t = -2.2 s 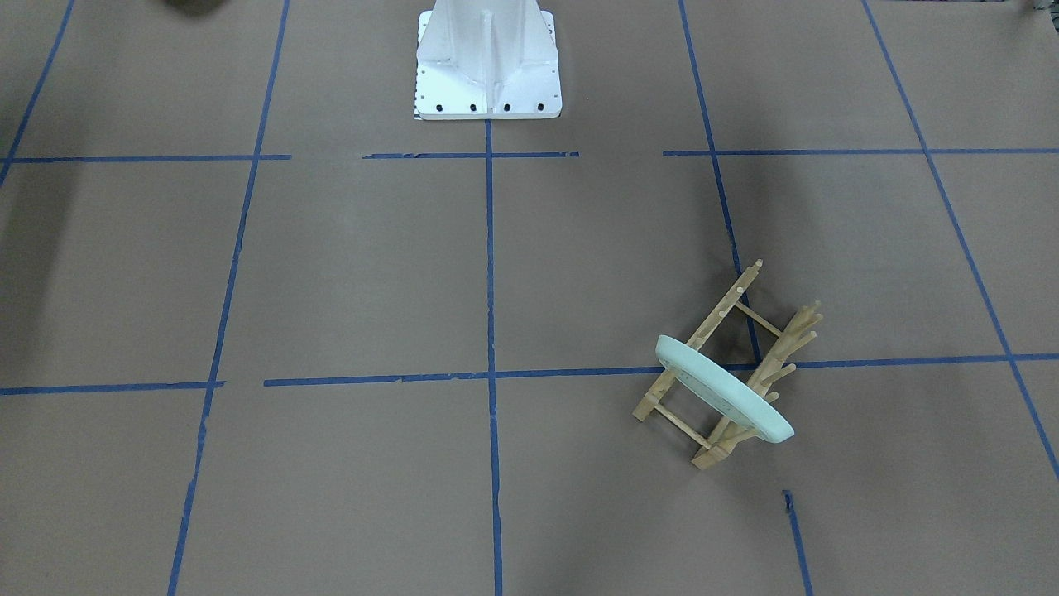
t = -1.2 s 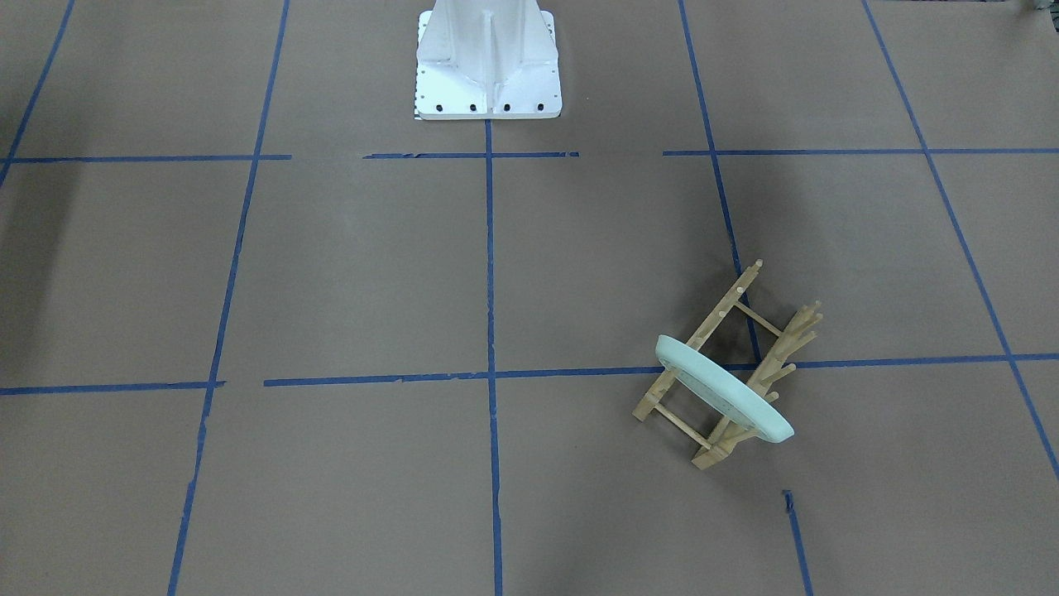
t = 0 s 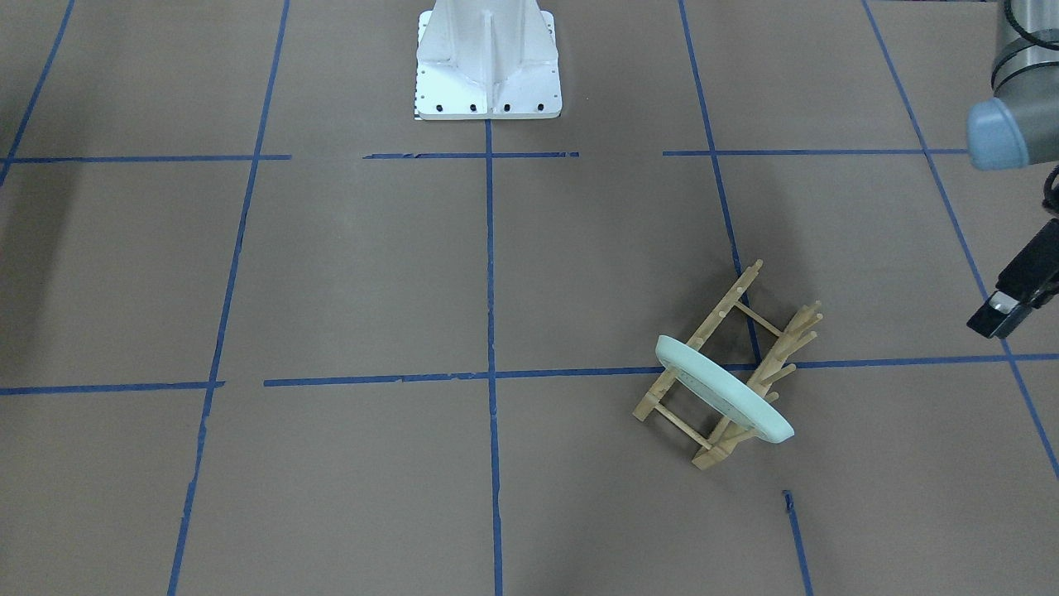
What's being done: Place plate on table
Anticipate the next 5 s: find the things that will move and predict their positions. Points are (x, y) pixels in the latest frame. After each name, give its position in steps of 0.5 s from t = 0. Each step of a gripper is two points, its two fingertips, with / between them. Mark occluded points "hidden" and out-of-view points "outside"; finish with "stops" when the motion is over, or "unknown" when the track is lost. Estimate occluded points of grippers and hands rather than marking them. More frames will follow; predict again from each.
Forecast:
light green plate: (725, 389) (725, 389) (725, 389) (727, 388) (735, 384) (743, 379) (760, 363) (791, 333) (787, 293) (720, 255) (672, 248)
robot's left gripper: (989, 334)/(974, 332) (801, 351)/(793, 359) (741, 351)/(725, 358) (714, 362)/(698, 367) (709, 370)/(702, 371) (719, 364)/(718, 364) (740, 339)/(739, 339) (794, 302)/(794, 302) (784, 260)/(783, 259) (655, 216)/(653, 216) (584, 213)/(581, 213)

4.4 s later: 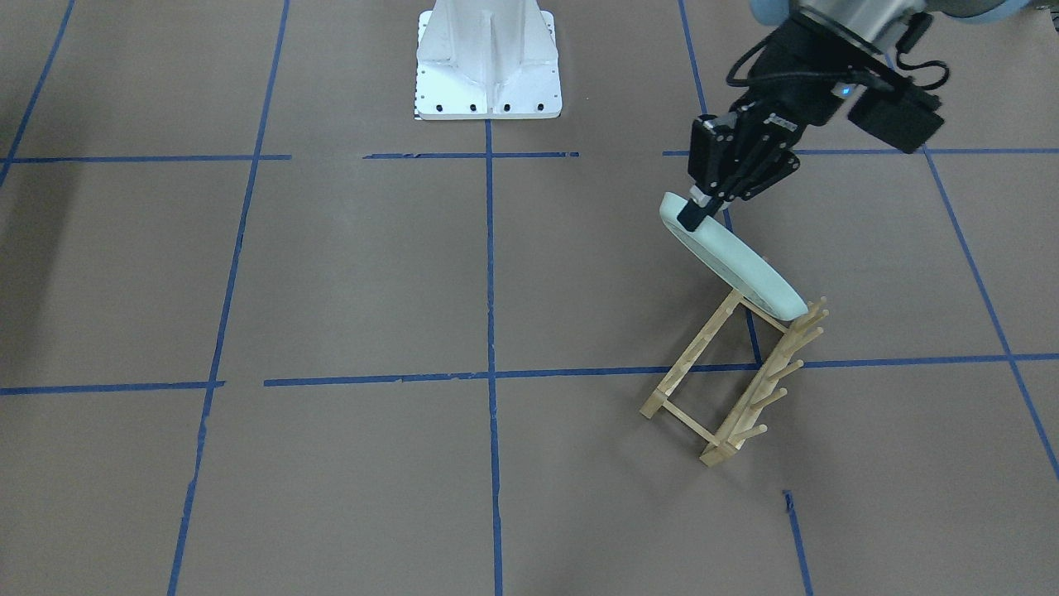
light green plate: (733, 257) (685, 250) (638, 243) (610, 248) (602, 247) stops
robot's left gripper: (689, 226)/(688, 226) (592, 212)/(590, 212) (572, 224)/(571, 224) (562, 221)/(560, 221) (572, 217)/(527, 212) (636, 223)/(566, 217) (895, 252)/(811, 242) outside outside outside outside

